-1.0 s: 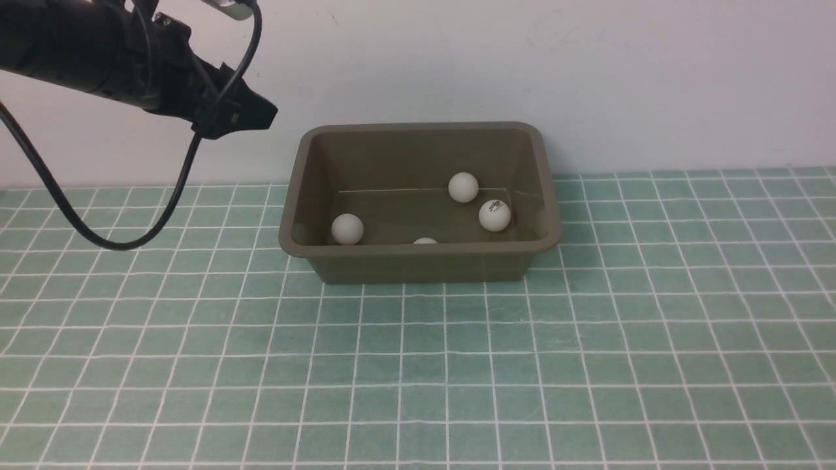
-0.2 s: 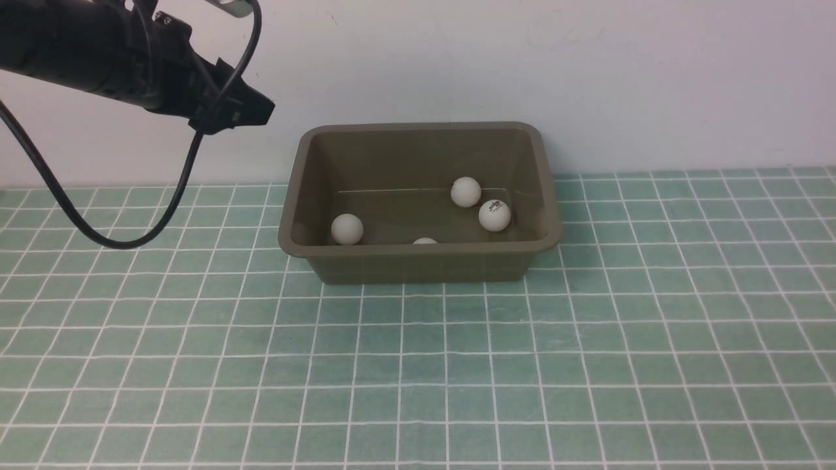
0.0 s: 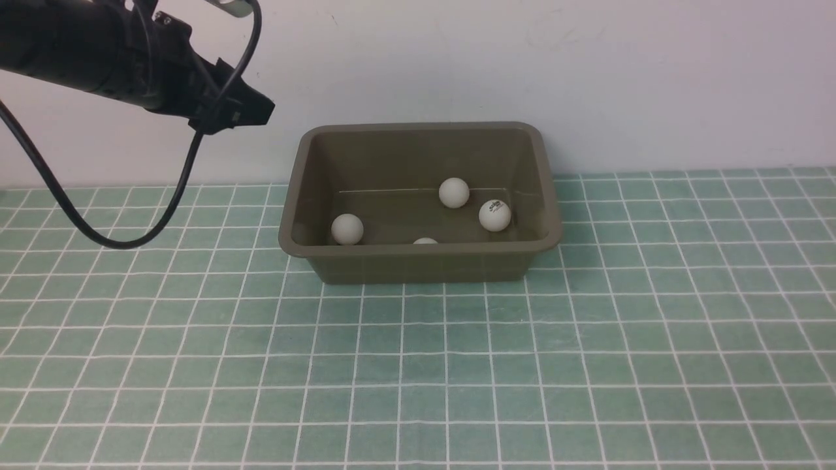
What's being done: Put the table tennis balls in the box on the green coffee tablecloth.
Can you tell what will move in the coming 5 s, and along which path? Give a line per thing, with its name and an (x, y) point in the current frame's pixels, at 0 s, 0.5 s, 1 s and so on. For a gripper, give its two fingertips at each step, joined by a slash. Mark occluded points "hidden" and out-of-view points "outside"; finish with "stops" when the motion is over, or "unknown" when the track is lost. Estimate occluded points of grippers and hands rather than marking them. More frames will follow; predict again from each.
white table tennis ball: (453, 192) (434, 193) (438, 193) (456, 192) (455, 192) (448, 193) (443, 193) (448, 193) stops
robot's left gripper: (239, 89)/(269, 108) (239, 89)/(269, 108) (243, 92)/(272, 111) (287, 35)/(317, 39) (313, 69)/(336, 86) (285, 152)/(321, 170) outside/(32, 217) (20, 432)/(80, 457) (66, 464)/outside outside outside

